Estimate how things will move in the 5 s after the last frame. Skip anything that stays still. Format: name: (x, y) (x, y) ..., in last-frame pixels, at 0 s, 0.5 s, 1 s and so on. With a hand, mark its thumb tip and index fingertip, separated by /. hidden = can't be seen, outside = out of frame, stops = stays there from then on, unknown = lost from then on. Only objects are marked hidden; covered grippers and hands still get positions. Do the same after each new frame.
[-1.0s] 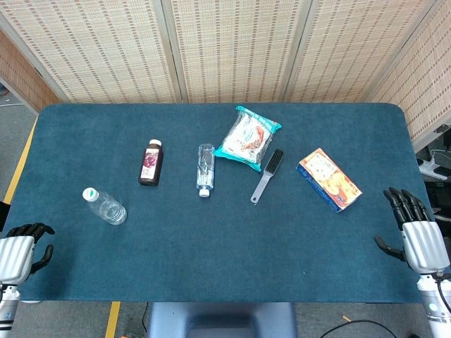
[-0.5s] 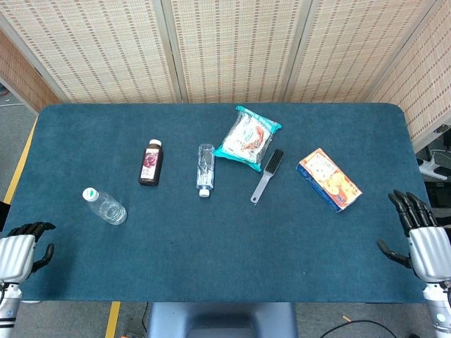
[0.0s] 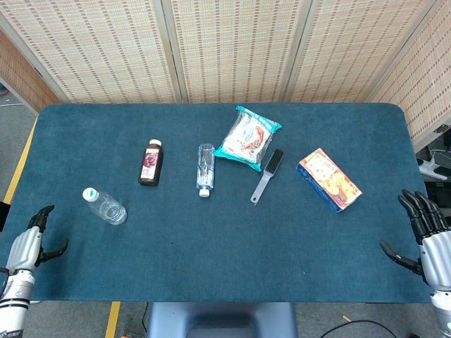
clear ribbed water bottle with white and green cap: (106, 207) (108, 206) (109, 206) (109, 206) (109, 201) (89, 192) (95, 188) (89, 191) (87, 196) (100, 194) (89, 193)
left robot hand: (67, 239)/(54, 206) (88, 220)/(73, 191) (103, 211)/(89, 183) (113, 208)/(101, 181) (114, 198)/(111, 186) (99, 197)/(94, 176) (98, 184)/(98, 171) (94, 186)/(91, 174) (99, 196)/(89, 178) (103, 188)/(103, 177) (96, 188)/(92, 176)
right robot hand: (381, 241)/(399, 197) (374, 244)/(387, 199) (370, 245)/(381, 199) (367, 244)/(378, 199) (367, 243)/(378, 197) (366, 243)/(377, 196) (365, 244)/(375, 197) (364, 244)/(372, 198) stops

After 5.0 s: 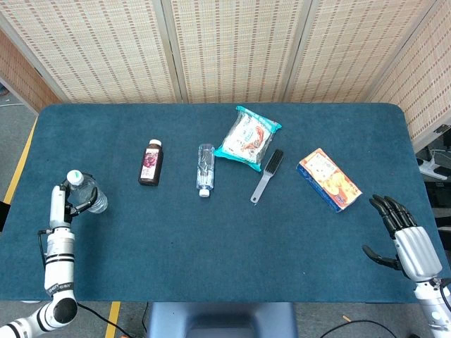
clear ribbed water bottle with white and green cap: (89, 193) (94, 196) (91, 187) (101, 197) (106, 202) (105, 206) (105, 209) (106, 211) (105, 215) stops
left robot hand: (96, 188)/(92, 176) (100, 191)/(96, 179) (97, 183)/(93, 170) (107, 191)/(103, 179) (113, 198)/(105, 180) (112, 207)/(95, 178) (112, 212)/(98, 179) (115, 211)/(101, 177) (113, 211)/(98, 178) (111, 205)/(95, 170) (94, 192)/(78, 159)

